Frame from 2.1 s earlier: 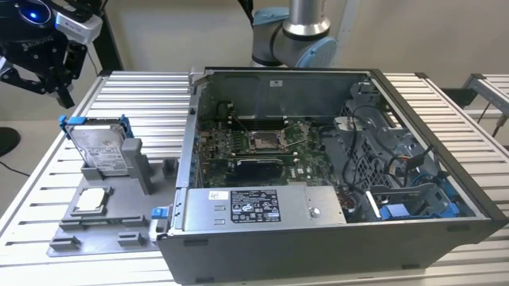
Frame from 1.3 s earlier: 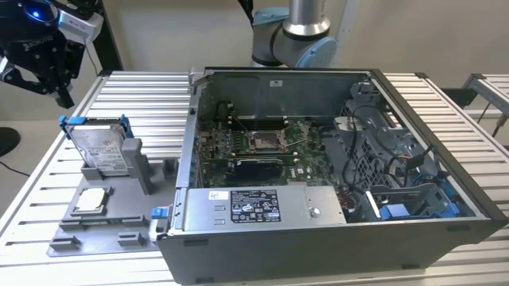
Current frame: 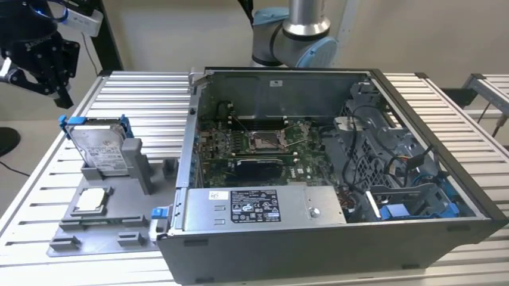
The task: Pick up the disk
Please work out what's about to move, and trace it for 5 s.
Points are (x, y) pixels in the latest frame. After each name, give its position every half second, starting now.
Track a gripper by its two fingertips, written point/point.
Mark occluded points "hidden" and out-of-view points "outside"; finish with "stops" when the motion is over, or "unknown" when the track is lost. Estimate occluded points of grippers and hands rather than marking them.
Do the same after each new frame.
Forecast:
gripper: (67, 107)/(67, 107) (67, 107)/(67, 107) (67, 107)/(67, 107) (66, 107)/(66, 107) (66, 107)/(66, 107) (66, 107)/(66, 107) (74, 86)/(51, 118) (75, 87)/(52, 119) (78, 91)/(56, 123) (80, 93)/(60, 126) (82, 96)/(63, 128)

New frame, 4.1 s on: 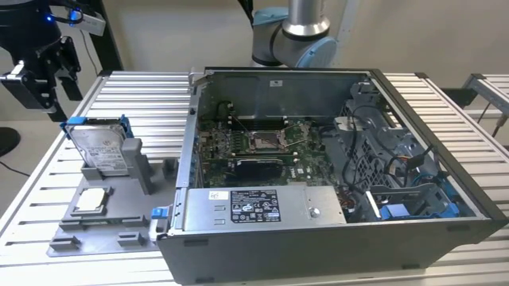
gripper: (78, 91)/(57, 123) (81, 94)/(61, 126) (83, 97)/(64, 129) (85, 100)/(67, 132) (87, 101)/(69, 132) (88, 102)/(71, 134) (89, 106)/(71, 137) (90, 109)/(73, 140) (92, 112)/(75, 143) (93, 115)/(77, 146) (95, 117)/(79, 148)

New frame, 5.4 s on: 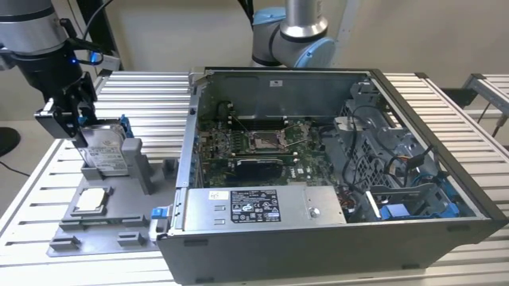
gripper: (95, 119)/(80, 149) (96, 120)/(81, 151) (96, 120)/(81, 151) (96, 121)/(81, 152) (96, 121)/(81, 152) (92, 140)/(92, 140) stops

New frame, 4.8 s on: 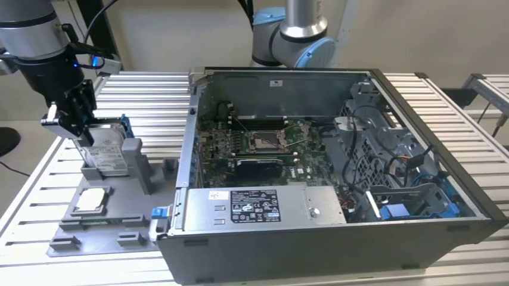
hard disk in blue caddy: (101, 146) (101, 145) (100, 143) (99, 141) (97, 137) (95, 133) (93, 127) (89, 119) (84, 108) (79, 98) (74, 87)
gripper: (92, 140)/(92, 140) (92, 139)/(92, 139) (90, 137)/(90, 137) (89, 134)/(89, 134) (87, 131)/(87, 131) (84, 126)/(84, 126) (81, 119)/(81, 119) (75, 109)/(75, 109) (70, 98)/(70, 98) (63, 87)/(63, 87) (57, 74)/(57, 74)

